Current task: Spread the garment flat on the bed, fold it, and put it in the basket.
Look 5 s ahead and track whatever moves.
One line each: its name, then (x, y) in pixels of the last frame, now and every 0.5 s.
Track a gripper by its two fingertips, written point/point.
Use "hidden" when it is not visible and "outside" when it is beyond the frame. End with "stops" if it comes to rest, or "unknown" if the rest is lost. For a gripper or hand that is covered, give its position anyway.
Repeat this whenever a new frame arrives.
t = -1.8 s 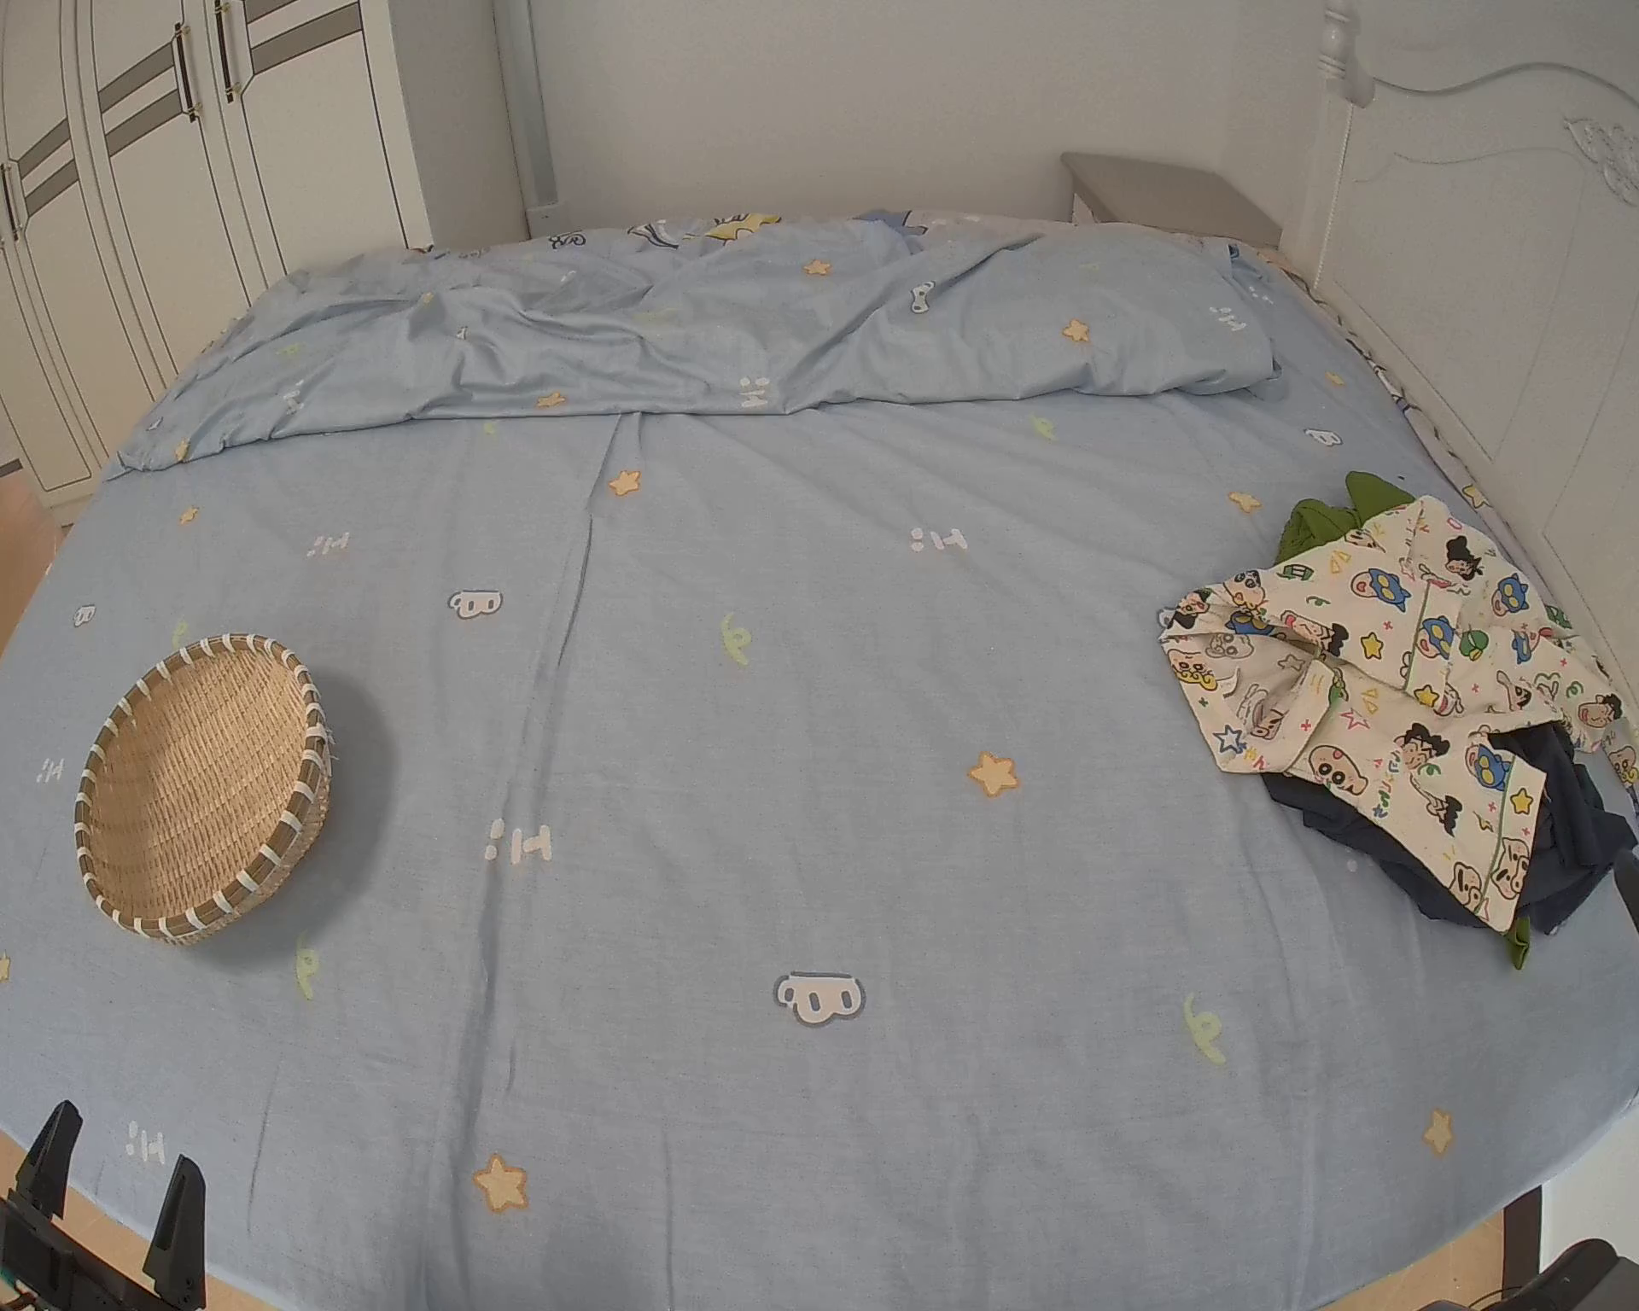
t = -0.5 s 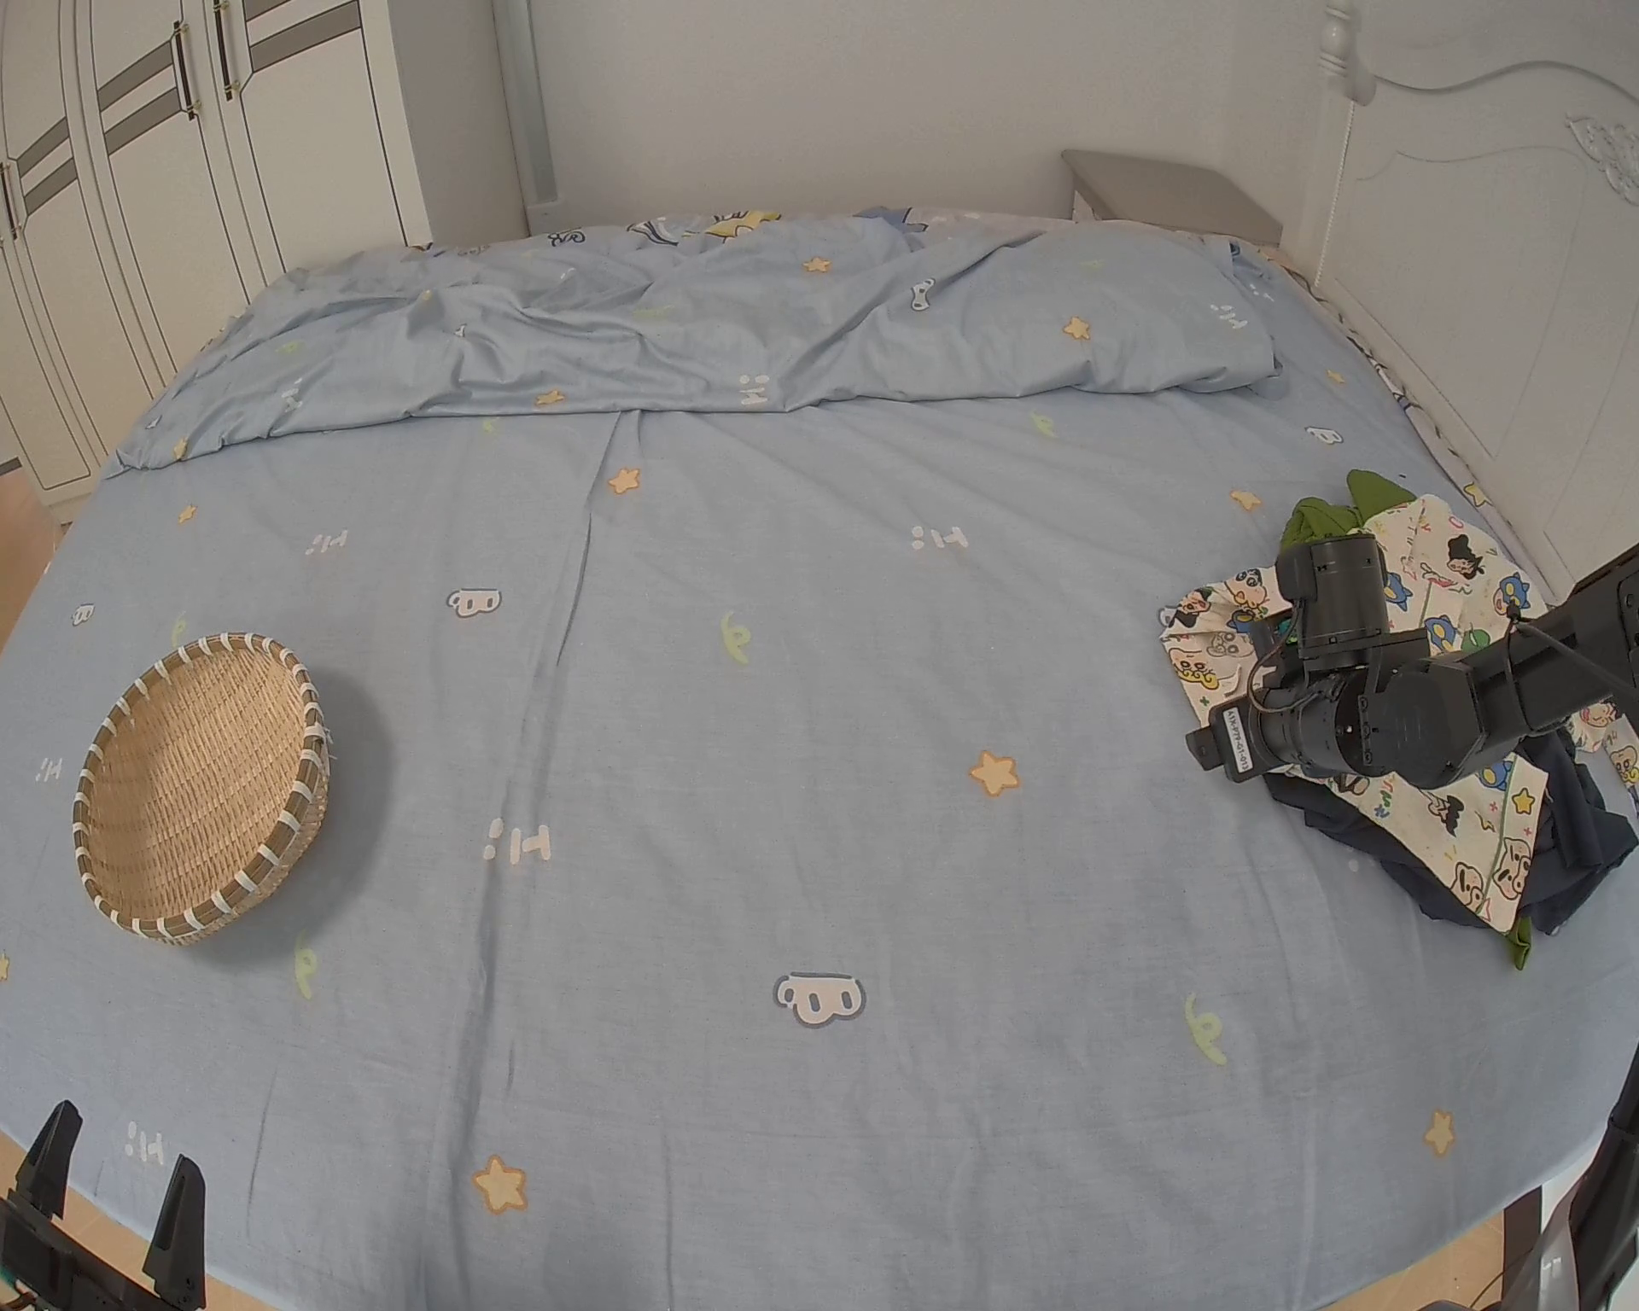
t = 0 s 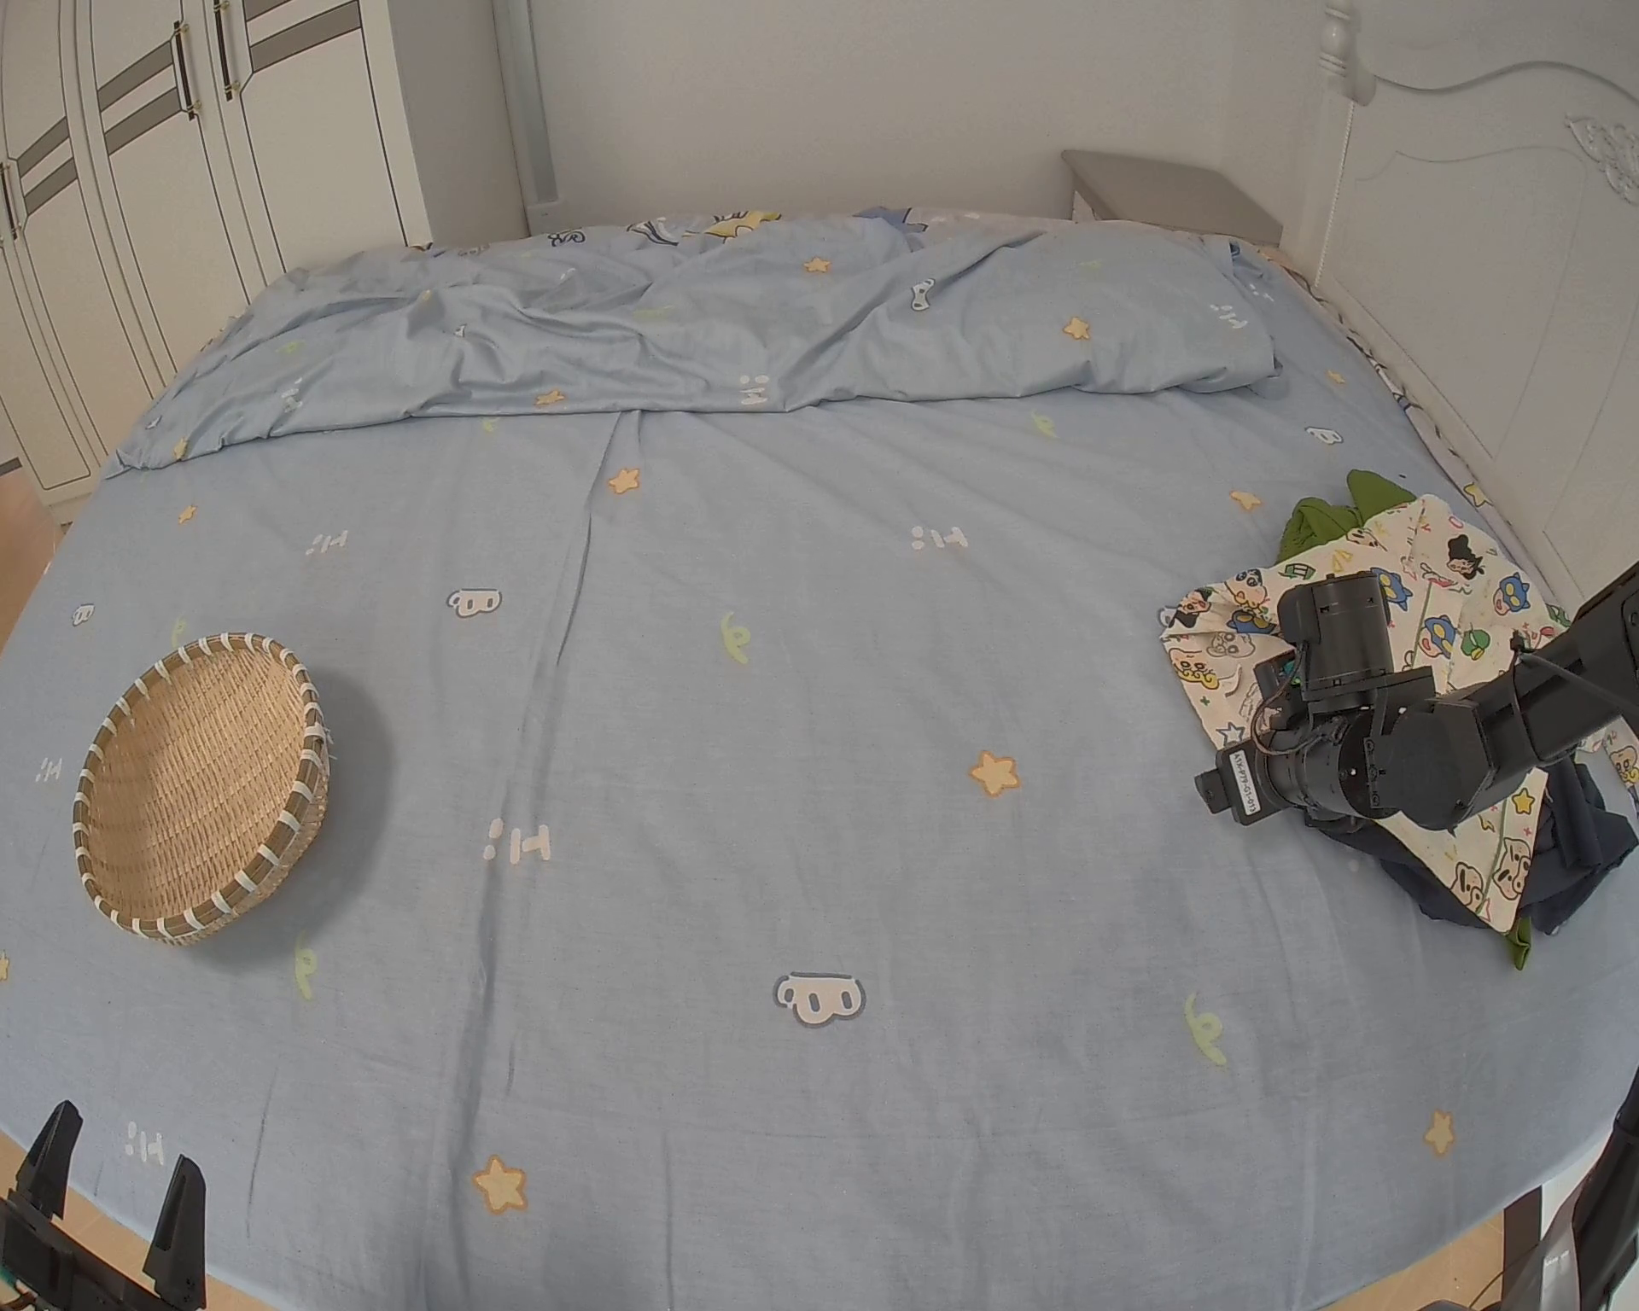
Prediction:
cream cartoon-print pajama shirt: (1396, 689) (1396, 689) (1397, 687) (1401, 683) (1314, 721) (1166, 788) (1017, 854) (958, 881) stops
robot's left gripper: (67, 1097)/(180, 1154) (67, 1097)/(179, 1154) (67, 1097)/(179, 1154) (67, 1097)/(179, 1154) (67, 1097)/(180, 1154) (67, 1097)/(179, 1154) (67, 1097)/(179, 1154) (67, 1097)/(180, 1154) (56, 1077)/(171, 1151) (20, 884)/(37, 905) (393, 874)/(465, 812)
robot's right gripper: (1195, 783)/(1299, 732) (1210, 768)/(1312, 725) (1246, 743)/(1264, 735) (1257, 713)/(1266, 710) (1127, 729)/(1138, 725) (772, 723)/(787, 716) (548, 899)/(684, 816) (705, 864)/(861, 779) (1201, 702)/(1309, 695) (1247, 687)/(1345, 686) (1253, 685)/(1349, 683)

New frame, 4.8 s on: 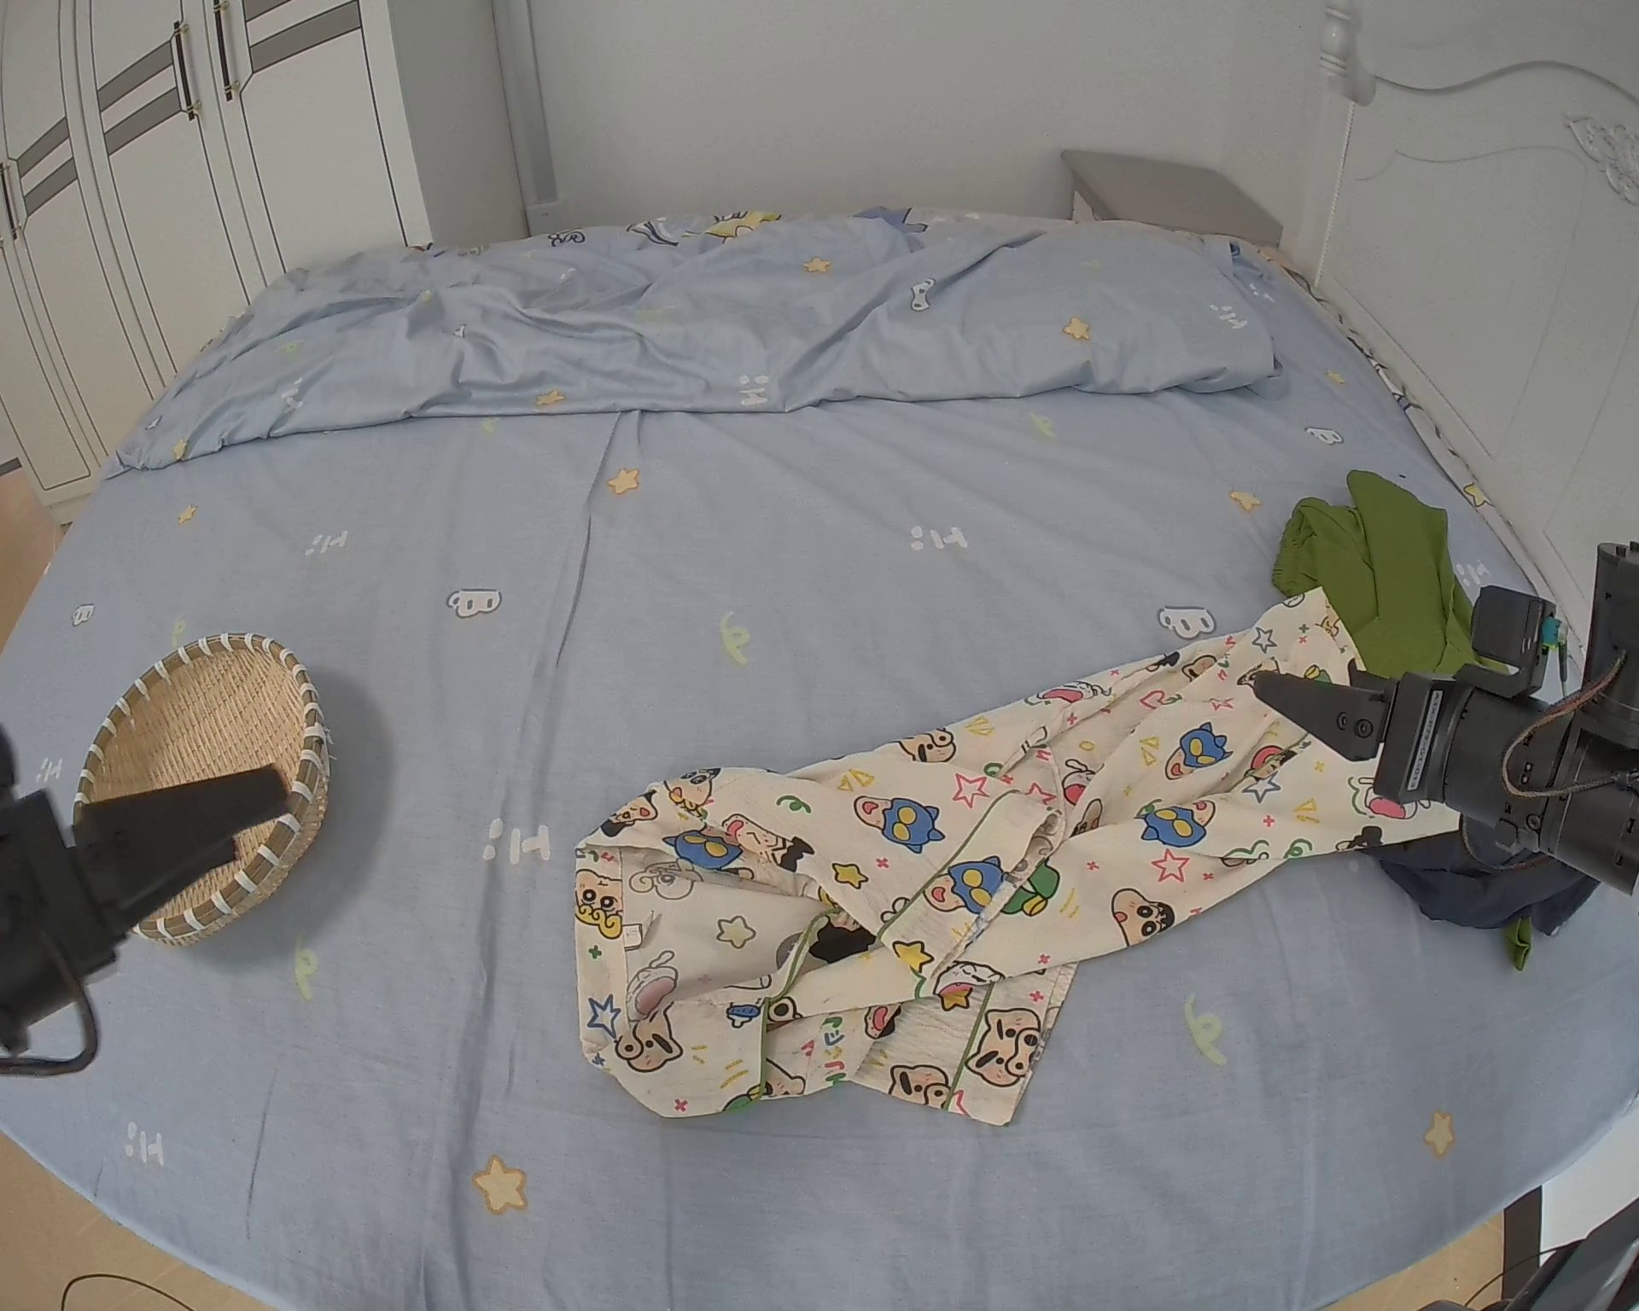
cream cartoon-print pajama shirt: (958, 881) (958, 881) (958, 881) (958, 881) (958, 881) (962, 873) (966, 865) (964, 837) (929, 789) (886, 771) (886, 772)
robot's left gripper: (222, 821)/(263, 766) (571, 1048)/(662, 1013) (612, 1136)/(698, 1115) (619, 1052)/(692, 1018) (593, 1062)/(664, 1025) (598, 1051)/(670, 1017) (636, 1024)/(641, 1021) (579, 861)/(584, 857) (481, 650)/(484, 644) (479, 676)/(489, 659) (426, 765)/(483, 681)
robot's right gripper: (1249, 687)/(1346, 686) (1261, 681)/(1355, 680) (1263, 688)/(1357, 687) (1262, 690)/(1356, 688) (1260, 695)/(1354, 693) (1258, 696)/(1353, 693) (1257, 701)/(1352, 696) (1256, 699)/(1351, 692) (1246, 713)/(1344, 698) stops

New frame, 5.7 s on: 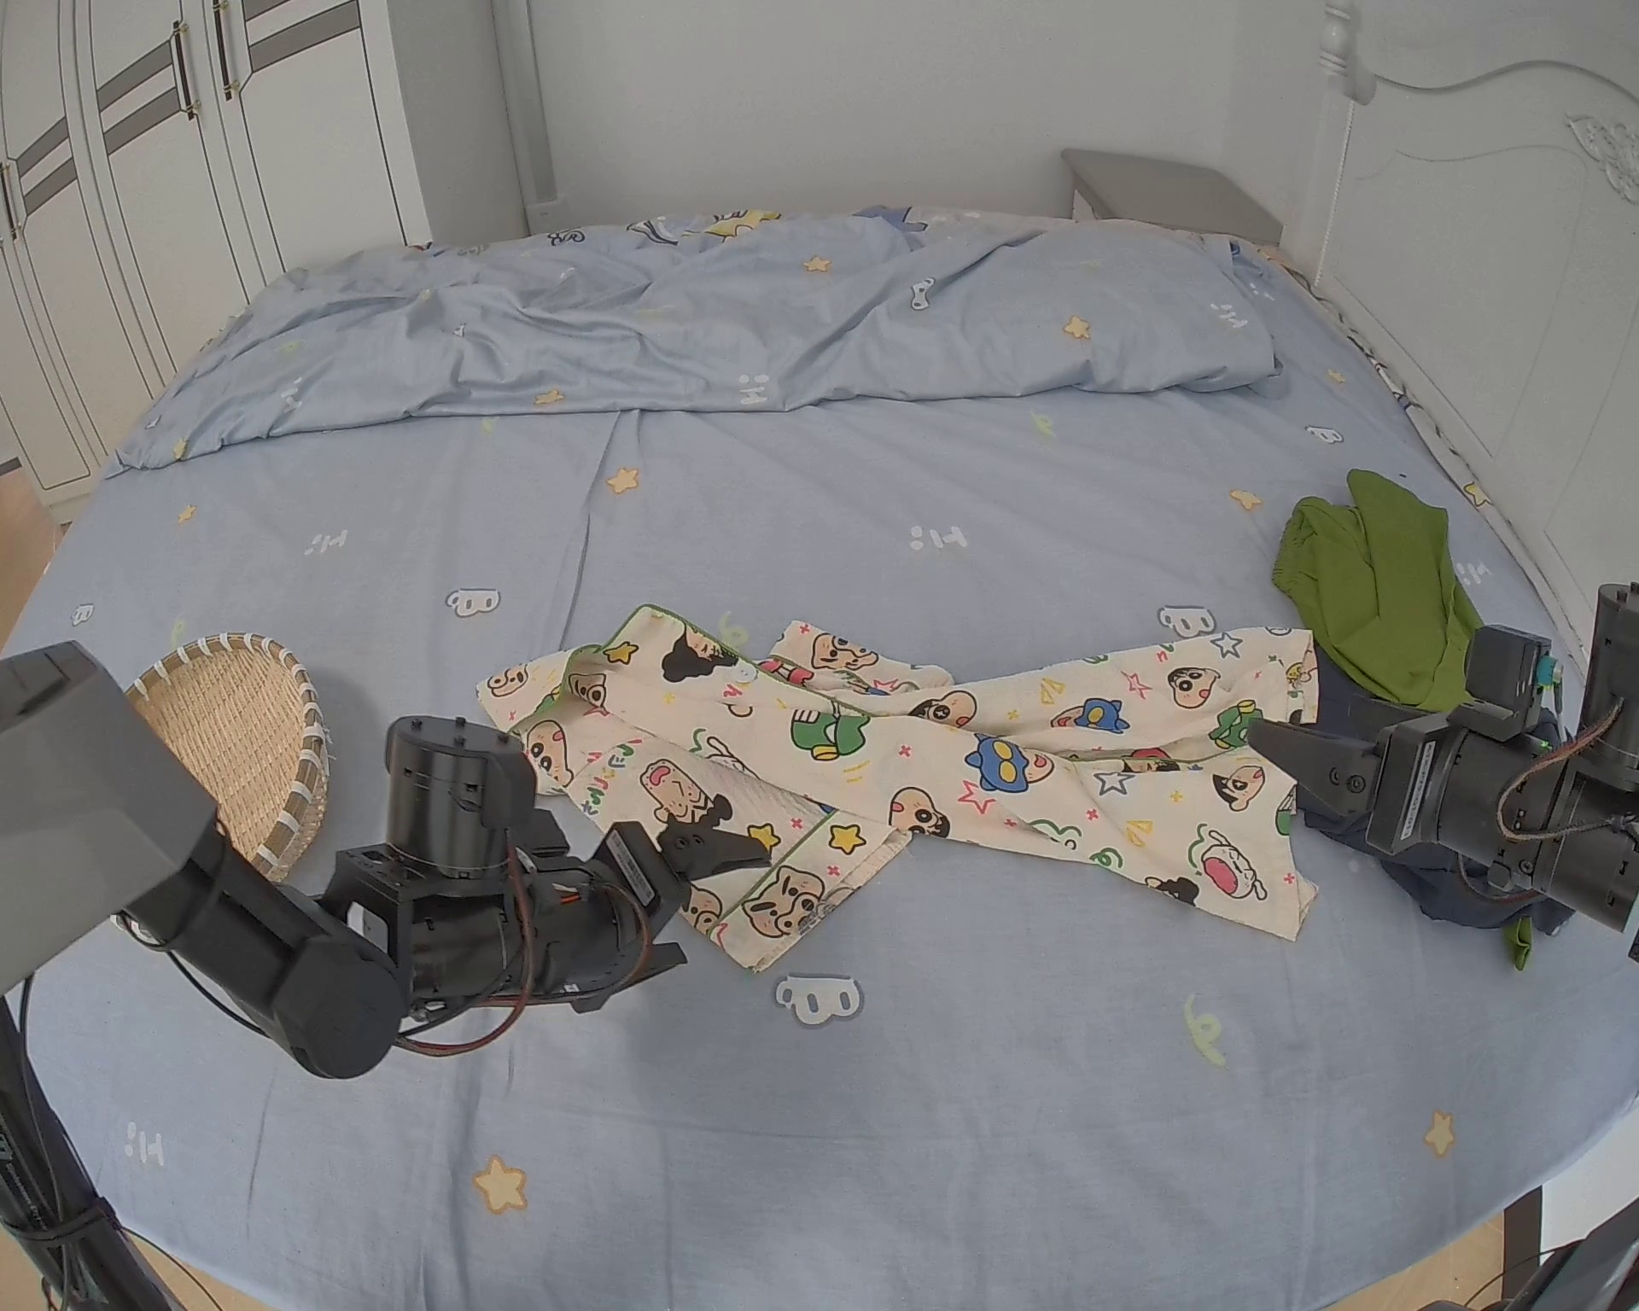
cream cartoon-print pajama shirt: (886, 773) (886, 773) (870, 798) (850, 829) (830, 860) (830, 869) stops
robot's left gripper: (673, 939)/(751, 844) (724, 956)/(804, 870) (760, 924)/(772, 910) (708, 947)/(712, 942) (469, 1111)/(471, 1107) (387, 1152)/(388, 1149) (394, 1179)/(396, 1177) (401, 1188)/(403, 1187) stops
robot's right gripper: (1242, 734)/(1341, 710) (1242, 730)/(1341, 706) (1239, 733)/(1338, 709) (1240, 741)/(1339, 717) (1271, 825)/(1367, 799) (1300, 891)/(1382, 875) (1253, 852)/(1326, 857) (1205, 810)/(1276, 830) (1231, 794)/(1235, 795) (1224, 717)/(1228, 719) (1196, 641)/(1200, 642)

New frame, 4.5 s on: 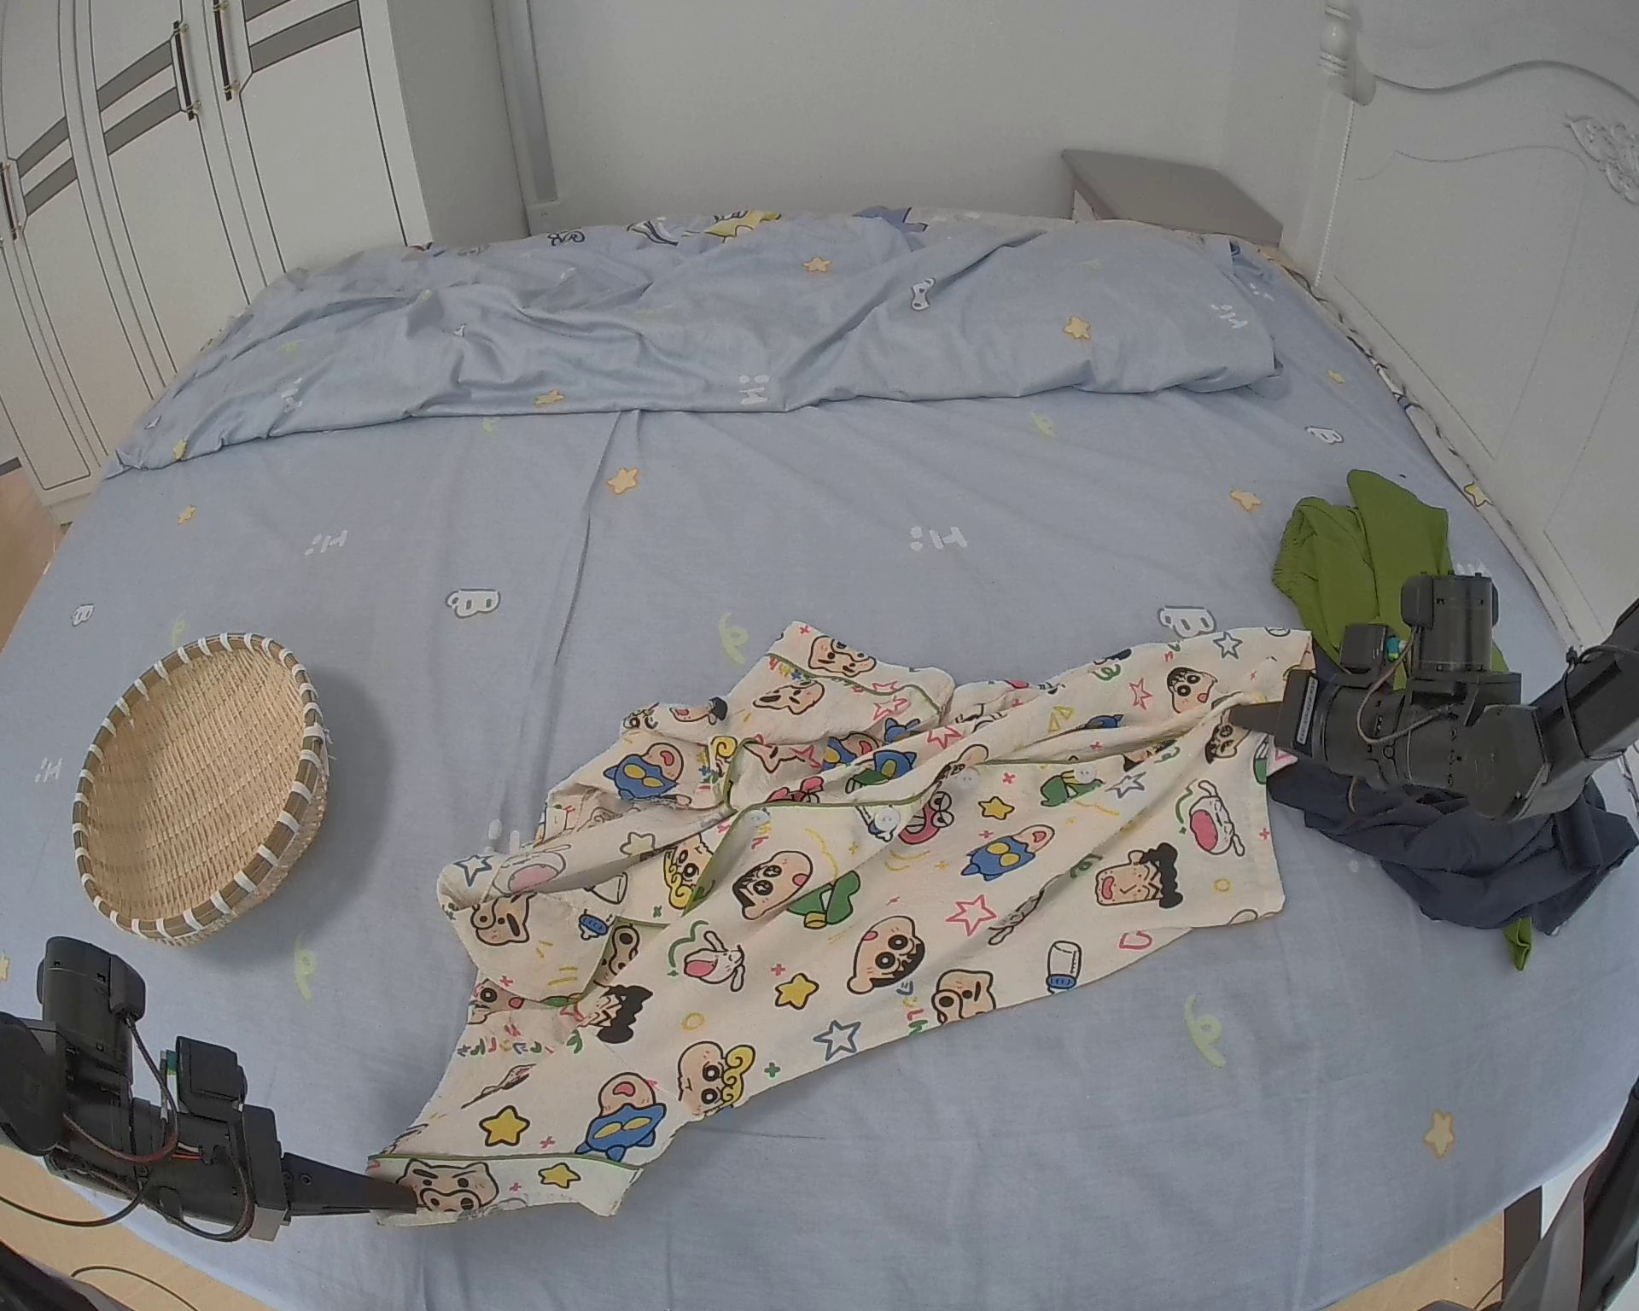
robot's right gripper: (1224, 717)/(1228, 719) (1196, 641)/(1200, 642) (1173, 636)/(1178, 637) (1126, 628)/(1200, 649) (1201, 674)/(1274, 699) (1231, 802)/(1282, 828) (1207, 855)/(1247, 881) (1199, 841)/(1233, 880) (1186, 835)/(1212, 880) (1201, 852)/(1205, 860) (1214, 854)/(1216, 857)

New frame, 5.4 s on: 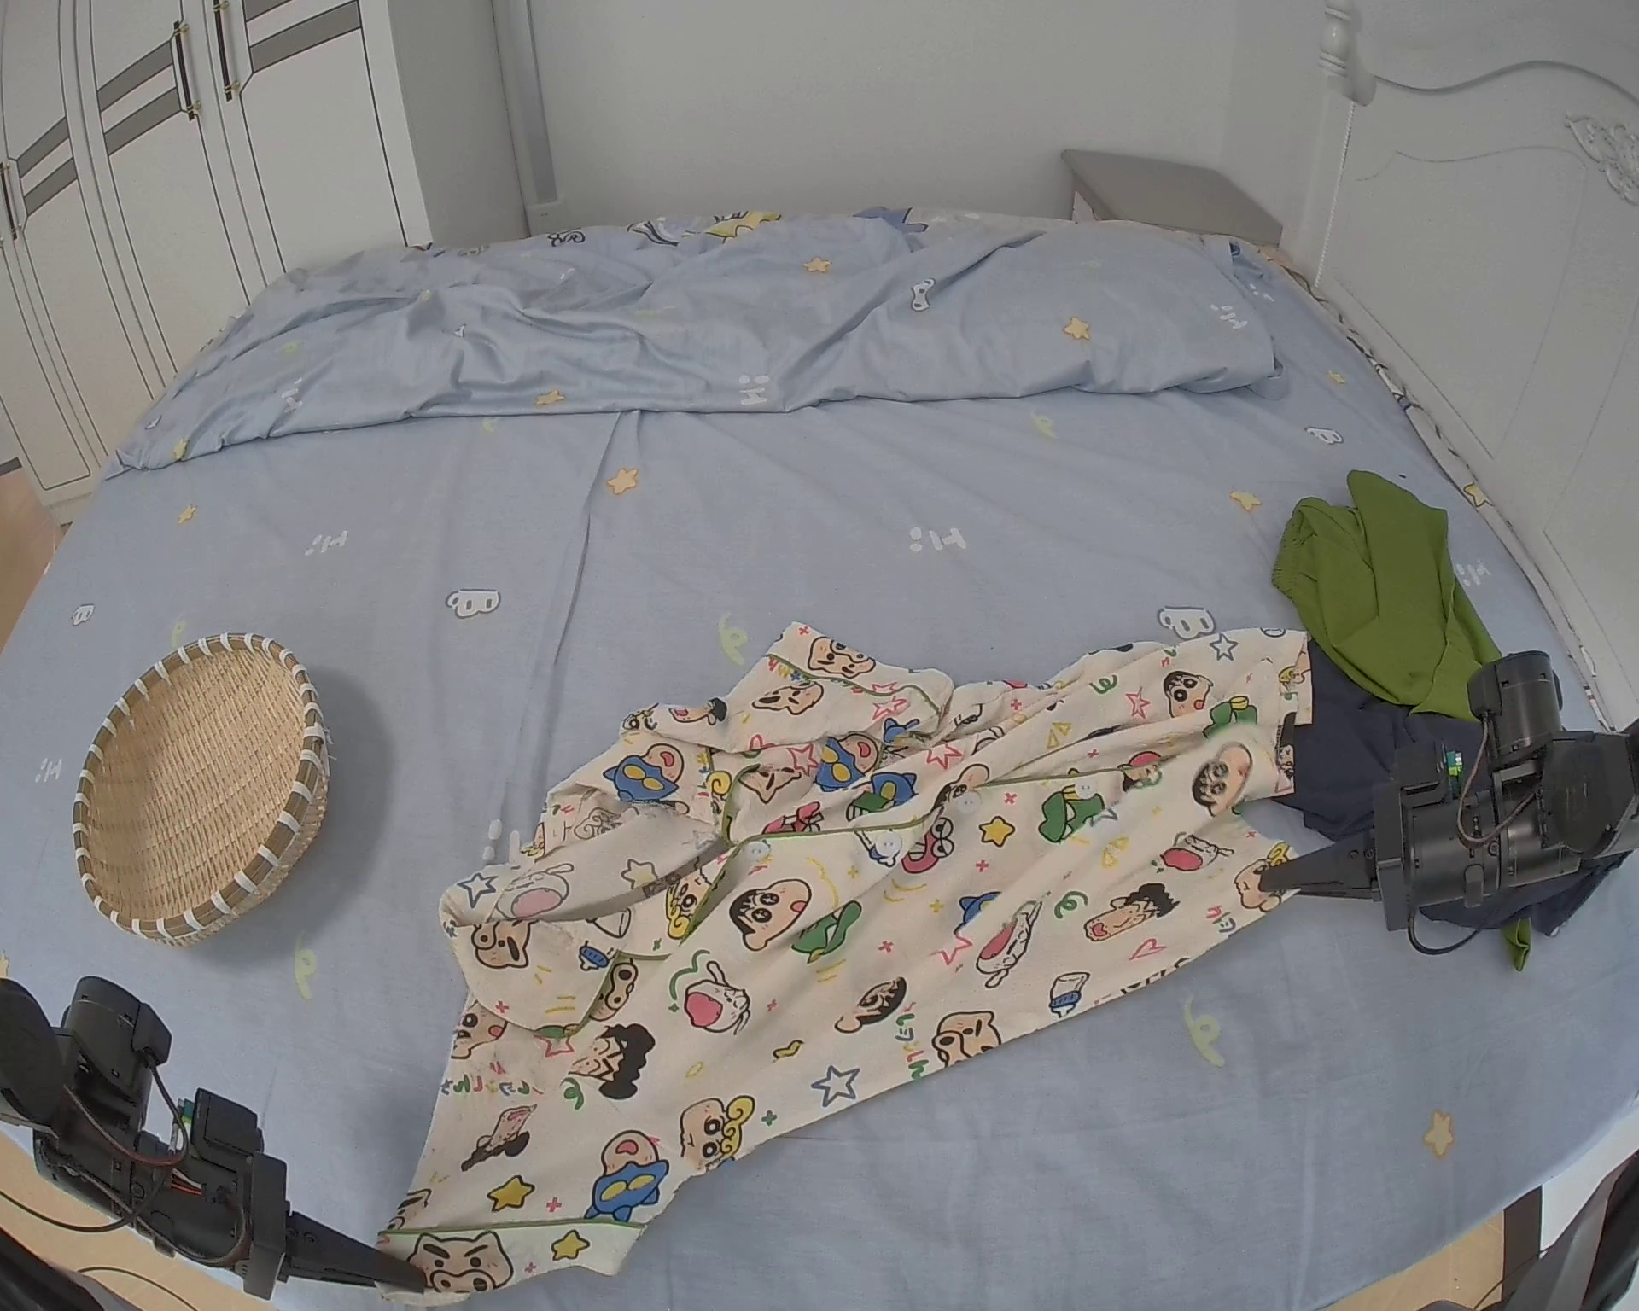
cream cartoon-print pajama shirt: (825, 912) (847, 946) (866, 978) (870, 994) (875, 999) (878, 999) (878, 999) (878, 999) (880, 1014) (885, 1054) (889, 1077)
robot's left gripper: (411, 1268)/(413, 1265) (390, 1300)/(394, 1299) outside outside outside outside (332, 1272)/(427, 1283) (336, 1219)/(425, 1214) (339, 1225)/(428, 1221) (328, 1204)/(416, 1197) (335, 904)/(415, 862)
robot's right gripper: (1258, 883)/(1260, 886) (1302, 1067)/(1305, 1068) (1321, 1163)/(1324, 1164) (1318, 1198)/(1322, 1198) (1316, 1210)/(1320, 1210) (1285, 1204)/(1346, 1207) (1291, 1171)/(1346, 1169) (1303, 1151)/(1355, 1156) (1302, 1153)/(1347, 1160) (1305, 1139)/(1350, 1141) (1336, 915)/(1383, 913)

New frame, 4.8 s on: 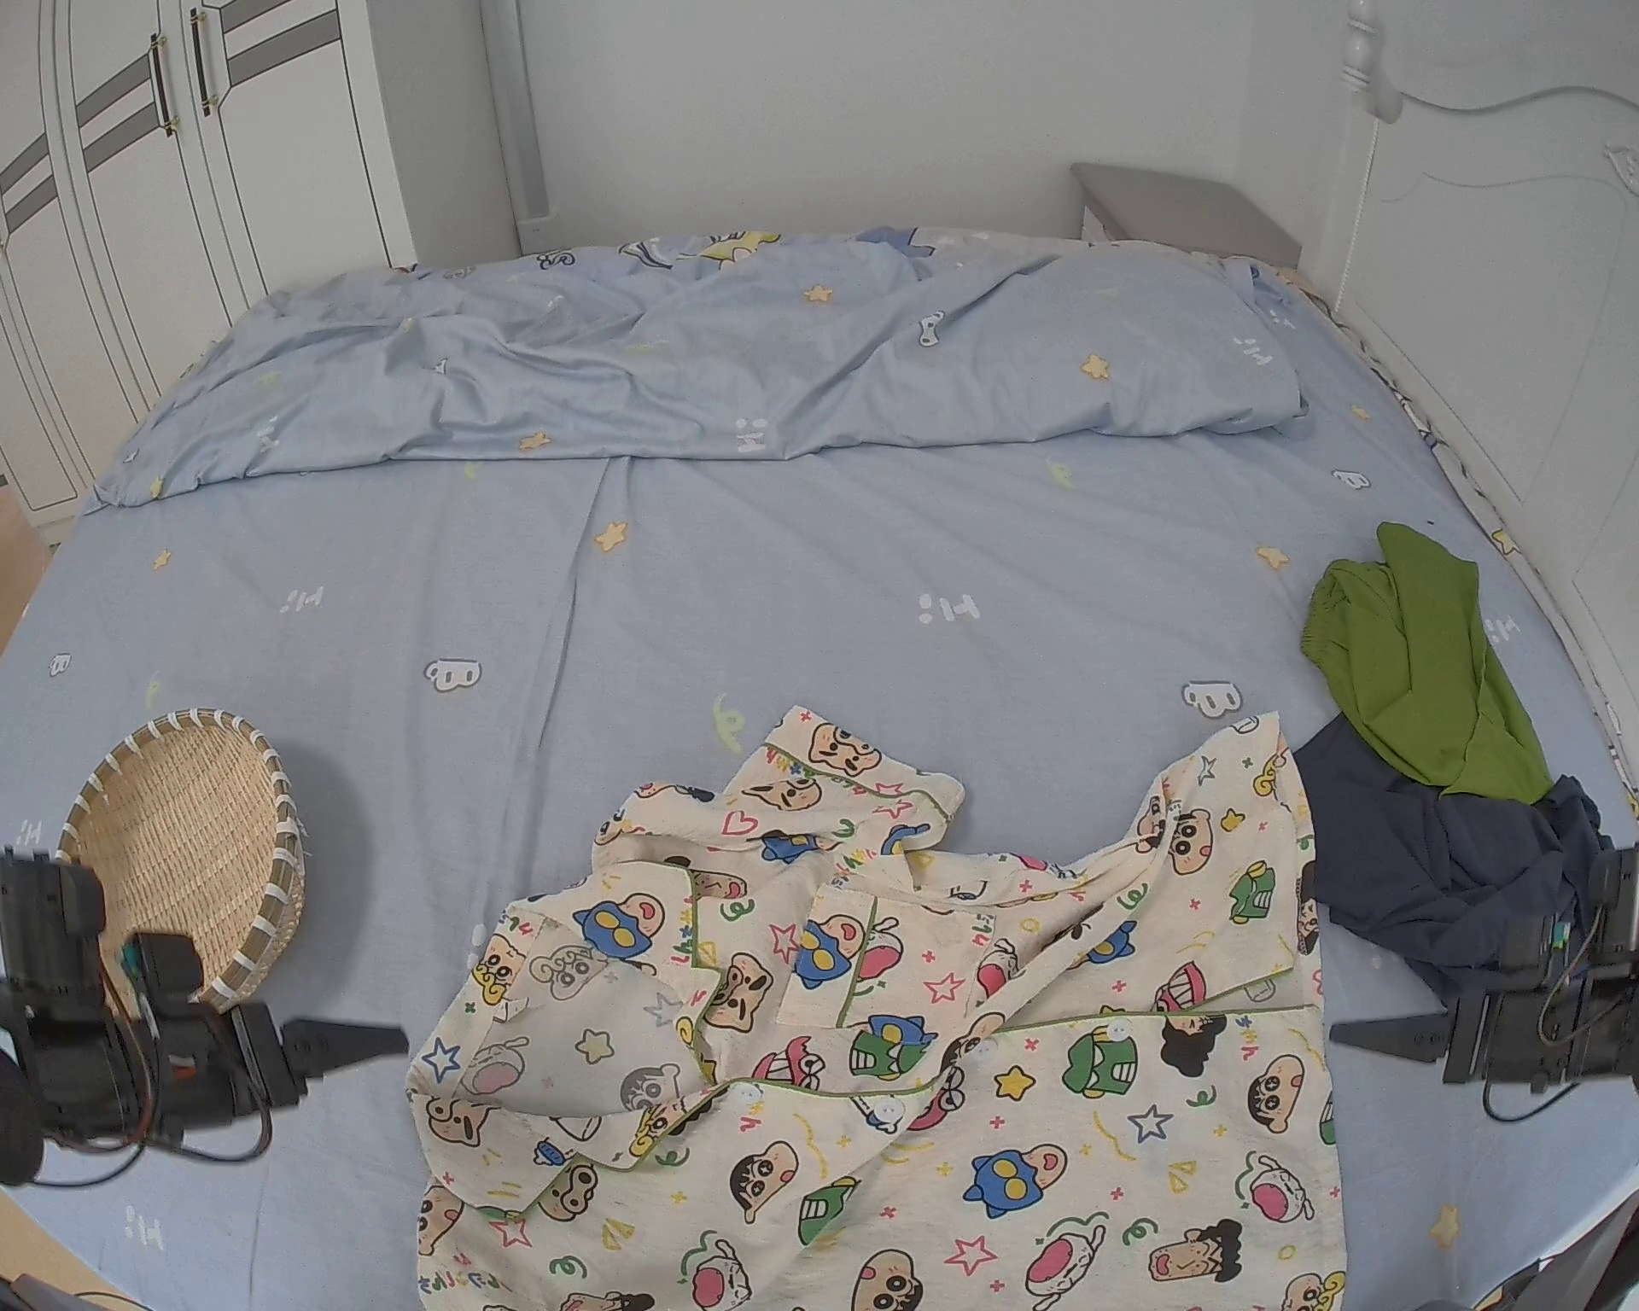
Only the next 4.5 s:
cream cartoon-print pajama shirt: (889, 1078) (889, 1075) (889, 1073) (889, 1073) (889, 1073) (889, 1073) (889, 1073) (885, 1066) (877, 1048) (868, 1029)
robot's left gripper: (316, 1065)/(395, 1037) (434, 732)/(519, 670) (572, 688)/(653, 618) (651, 667)/(733, 614) (699, 659)/(786, 613) (744, 708)/(836, 673) (748, 717)/(838, 683) (799, 725)/(805, 723) (747, 665)/(753, 662) (644, 545)/(649, 541)
robot's right gripper: (1325, 1040)/(1371, 1036) (1323, 727)/(1374, 732) (1253, 700)/(1310, 703) stops

